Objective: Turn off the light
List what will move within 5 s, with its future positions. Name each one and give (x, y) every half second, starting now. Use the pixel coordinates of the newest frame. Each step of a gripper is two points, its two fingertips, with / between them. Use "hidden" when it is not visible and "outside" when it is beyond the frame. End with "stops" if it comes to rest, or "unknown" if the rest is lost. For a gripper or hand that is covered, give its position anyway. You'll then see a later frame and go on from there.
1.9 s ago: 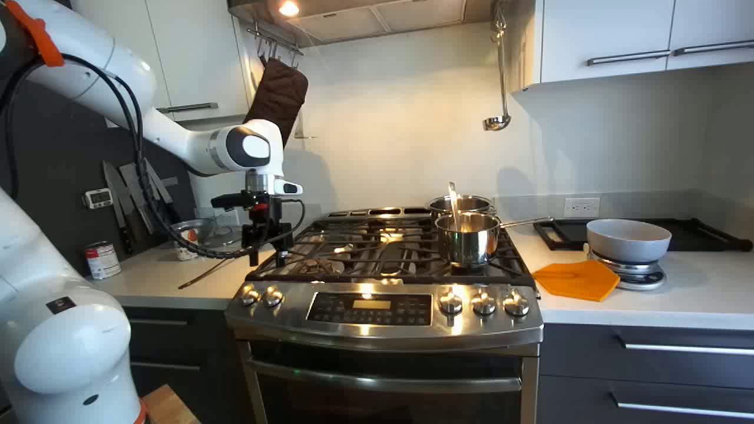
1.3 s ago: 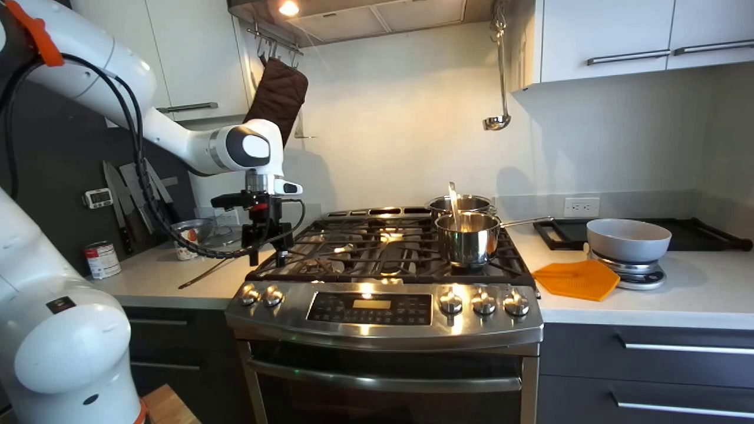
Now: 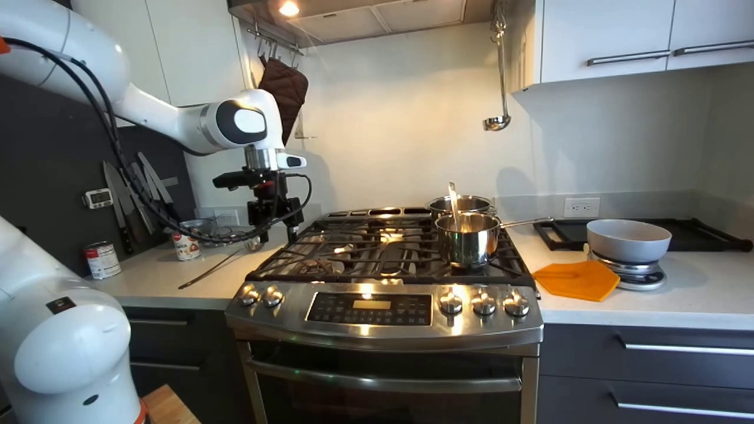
gripper: (293, 244)/(267, 244) (308, 200)/(275, 205) (311, 135)/(274, 141) (299, 66)/(260, 62) (293, 19)/(251, 12) (294, 20)/(252, 13) (295, 16)/(253, 10) outside outside outside outside

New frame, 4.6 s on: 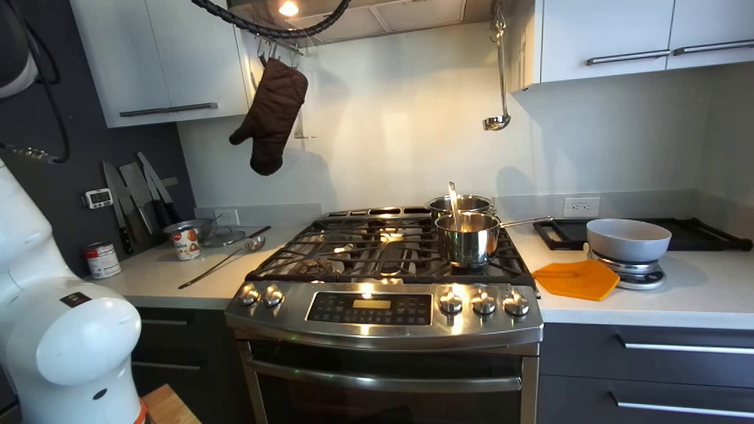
gripper: outside outside outside outside outside outside outside outside (336, 5)/(336, 5) (311, 23)/(310, 24) (313, 60)/(292, 60)

